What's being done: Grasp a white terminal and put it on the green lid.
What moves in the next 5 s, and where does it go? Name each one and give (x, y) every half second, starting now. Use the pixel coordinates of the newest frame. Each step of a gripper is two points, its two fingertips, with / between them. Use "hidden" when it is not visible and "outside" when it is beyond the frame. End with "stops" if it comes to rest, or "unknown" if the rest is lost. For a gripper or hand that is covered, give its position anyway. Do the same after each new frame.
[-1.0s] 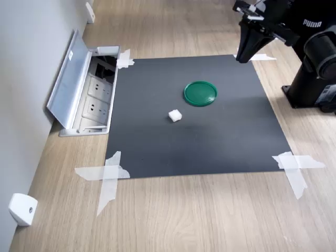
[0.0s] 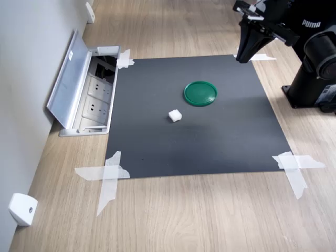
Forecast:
black robot gripper: (238, 60)/(243, 62) (236, 59)/(251, 68) (228, 51)/(248, 64) (196, 42)/(217, 56) (181, 61)/(200, 74) (176, 66)/(191, 79) (168, 78)/(183, 91) (164, 89)/(178, 102) (167, 99)/(181, 113) (167, 105)/(180, 118) (167, 110)/(180, 123)

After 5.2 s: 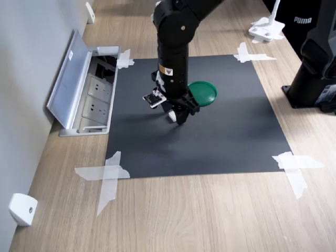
white terminal block: (175, 115) (175, 115) (175, 115) (170, 110) (172, 94) (190, 77) (203, 82) (203, 87) (204, 89) stops
black robot gripper: (167, 111)/(181, 124) (167, 112)/(180, 124) (167, 113)/(179, 125) (163, 109)/(174, 119) (165, 94)/(176, 102) (182, 78)/(195, 83) (197, 83)/(208, 88) (195, 87)/(208, 93) (192, 75)/(208, 82) (204, 36)/(211, 45) (235, 27)/(240, 35)

